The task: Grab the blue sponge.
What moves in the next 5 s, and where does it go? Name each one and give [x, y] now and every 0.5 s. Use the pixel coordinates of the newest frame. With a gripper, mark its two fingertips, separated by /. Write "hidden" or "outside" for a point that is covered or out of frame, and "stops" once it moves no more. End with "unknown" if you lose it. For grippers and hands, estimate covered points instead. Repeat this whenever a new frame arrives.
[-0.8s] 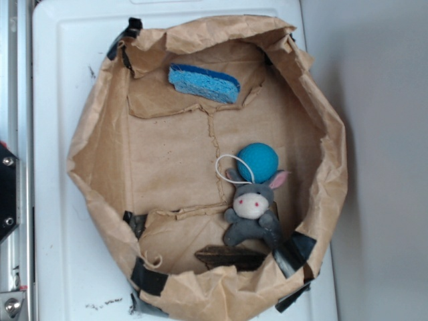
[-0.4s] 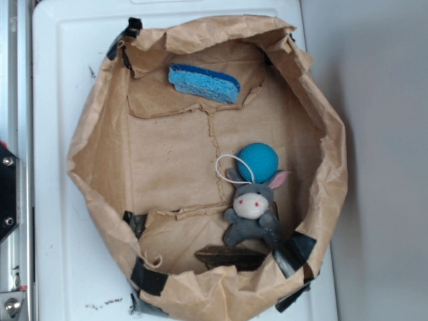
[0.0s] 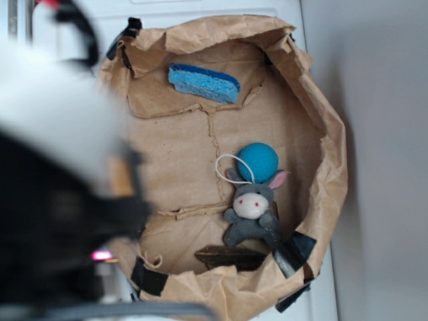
black robot gripper: [110, 184]/[114, 237] [222, 145]/[261, 171] [249, 126]/[302, 144] [241, 108]/[295, 130] [240, 94]/[291, 115] [242, 81]/[291, 99] [240, 79]/[286, 96] [228, 93]/[275, 112] [217, 107]/[264, 127] [226, 95]/[275, 115] [241, 87]/[291, 105]

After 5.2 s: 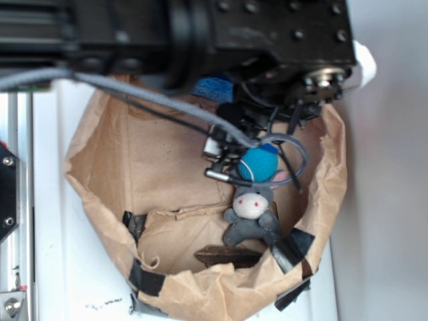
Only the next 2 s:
blue dimpled ball: [257, 162] [257, 162] [254, 162] [252, 158] [251, 155]
black robot gripper: [247, 87]/[298, 104] [256, 84]/[300, 100] [247, 97]/[291, 114] [241, 92]/[286, 112] [234, 87]/[281, 110]

